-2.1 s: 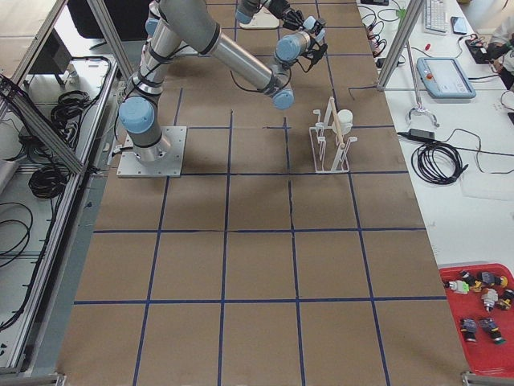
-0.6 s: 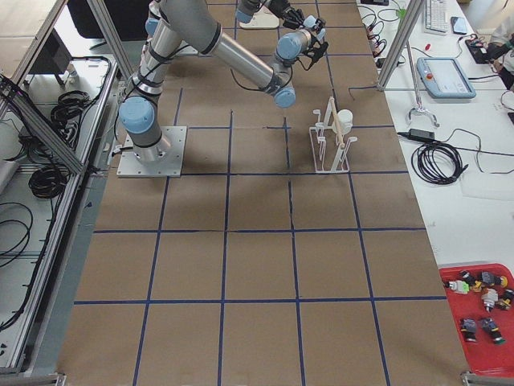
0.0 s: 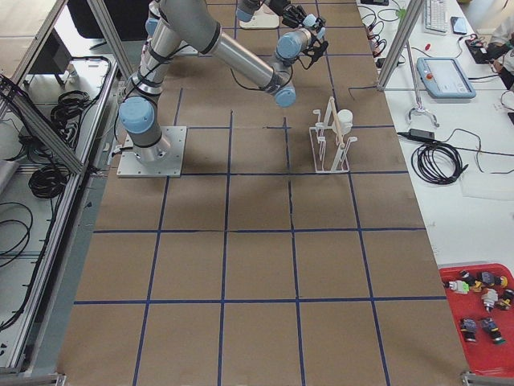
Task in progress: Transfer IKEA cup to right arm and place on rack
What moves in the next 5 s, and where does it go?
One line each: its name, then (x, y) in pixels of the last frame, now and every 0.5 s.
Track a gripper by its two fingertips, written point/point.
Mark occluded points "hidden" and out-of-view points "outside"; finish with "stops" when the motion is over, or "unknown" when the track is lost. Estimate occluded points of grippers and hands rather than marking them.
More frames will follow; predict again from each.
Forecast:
light blue cup: (315, 27) (320, 26) (326, 26) (331, 26) (341, 39) (353, 55) (357, 79) (361, 105) (364, 115) (367, 124) (366, 129)
robot's left gripper: (311, 26)/(306, 30) (309, 20)/(300, 27) (299, 8)/(292, 15) outside/(289, 5) outside/(289, 1) outside stops
robot's right gripper: (322, 26)/(313, 38) (323, 26)/(314, 39) (330, 23)/(321, 37) (342, 24)/(337, 40) (351, 32)/(352, 50) (358, 48)/(363, 65) (362, 72)/(370, 86) (364, 94)/(370, 107) (371, 110)/(375, 123) (375, 116)/(378, 130) (370, 119)/(373, 133)

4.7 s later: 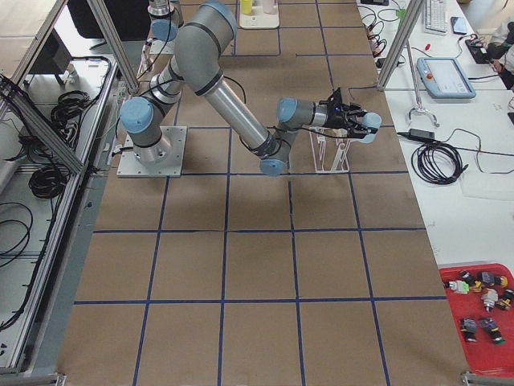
light blue cup: (369, 127) (364, 130) (359, 133) (354, 140) (351, 146) stops
robot's right gripper: (374, 117)/(377, 131) (368, 120)/(371, 134) (365, 122)/(368, 136) (363, 118)/(367, 137) (374, 105)/(379, 125) (371, 88)/(375, 109) (351, 72)/(354, 94) (314, 59)/(316, 79) (283, 52)/(283, 70) (273, 53)/(273, 68) (272, 51)/(271, 67)

